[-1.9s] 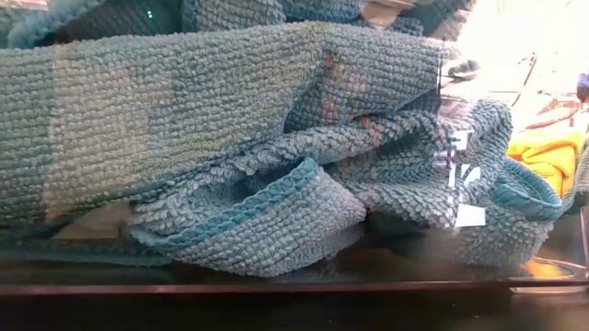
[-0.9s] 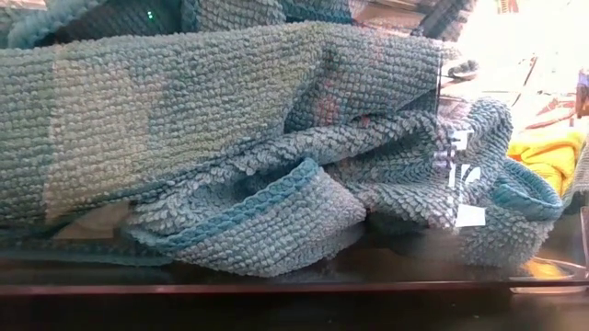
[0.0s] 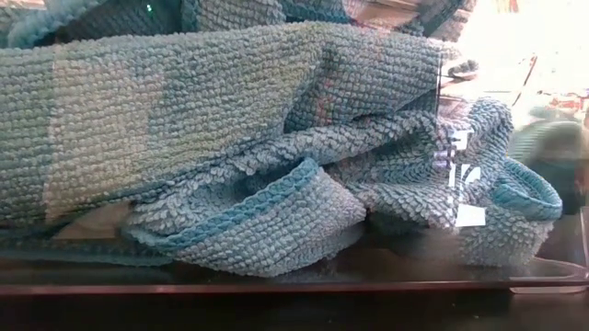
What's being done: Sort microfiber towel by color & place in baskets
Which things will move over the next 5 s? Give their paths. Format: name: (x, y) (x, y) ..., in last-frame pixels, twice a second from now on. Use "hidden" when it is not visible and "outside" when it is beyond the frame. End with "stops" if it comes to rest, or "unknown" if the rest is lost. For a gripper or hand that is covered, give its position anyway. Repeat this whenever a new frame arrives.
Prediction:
blue microfiber towel: (262, 143) (262, 143) (262, 143) (262, 143) (262, 143) (262, 143) (262, 143) (262, 143) (262, 143) (265, 148) (269, 158)
green microfiber towel: (549, 161) (552, 124) hidden hidden hidden hidden hidden hidden hidden hidden hidden
yellow microfiber towel: hidden (563, 204) (554, 191) stops

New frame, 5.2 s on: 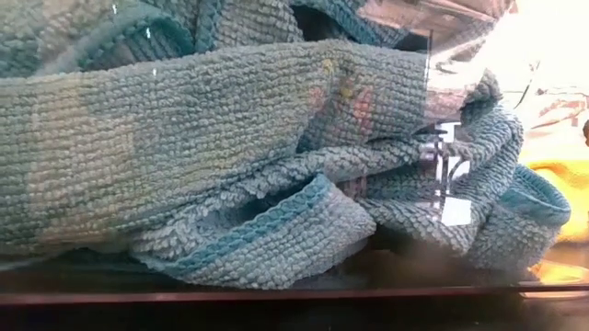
blue microfiber towel: (271, 162) (262, 165) (258, 165) (267, 153) stops
yellow microfiber towel: (554, 191) (554, 191) (555, 191) (563, 193) (569, 201) (565, 179) (557, 123) (552, 23) hidden hidden hidden

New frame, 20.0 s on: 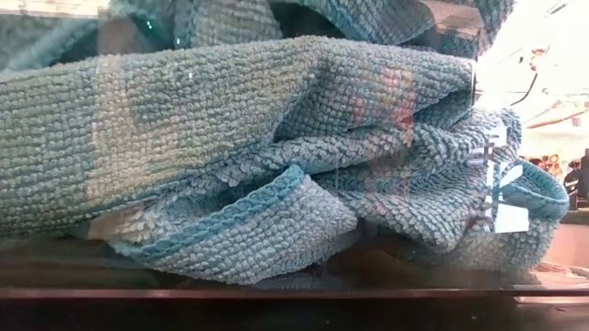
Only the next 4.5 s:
clear plastic basket: (294, 152) (294, 159) (294, 165) stops
blue microfiber towel: (267, 154) (277, 173) (287, 191) (288, 175) (290, 158) (290, 154) (290, 154) (290, 156) (292, 175) (300, 172)

